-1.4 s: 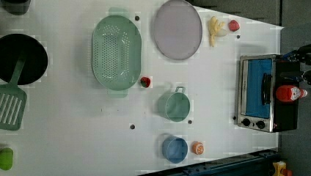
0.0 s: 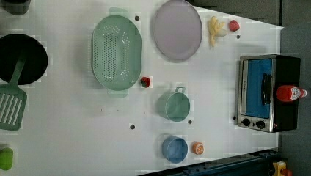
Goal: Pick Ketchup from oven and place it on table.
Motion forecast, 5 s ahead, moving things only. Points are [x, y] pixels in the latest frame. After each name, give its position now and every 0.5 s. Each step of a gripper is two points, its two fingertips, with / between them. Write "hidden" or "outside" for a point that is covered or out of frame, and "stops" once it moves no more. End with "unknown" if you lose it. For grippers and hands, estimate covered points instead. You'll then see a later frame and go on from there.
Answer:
red ketchup bottle: [290, 93] [290, 93] [290, 93] [289, 92] [289, 87] [290, 78] [241, 87] [212, 98] [204, 95] [201, 87] [201, 86]
black robot gripper: outside [301, 82]/[300, 103] [294, 84]/[295, 109] [293, 84]/[294, 101] [293, 81]/[296, 96] [293, 73]/[299, 88] [241, 82]/[248, 97] [214, 91]/[218, 104] [205, 89]/[208, 101] [208, 82]/[214, 101] outside

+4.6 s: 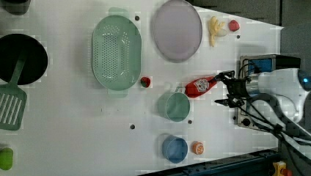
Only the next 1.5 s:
black robot gripper: [208, 81]/[214, 101] outside outside [282, 64]/[289, 92]

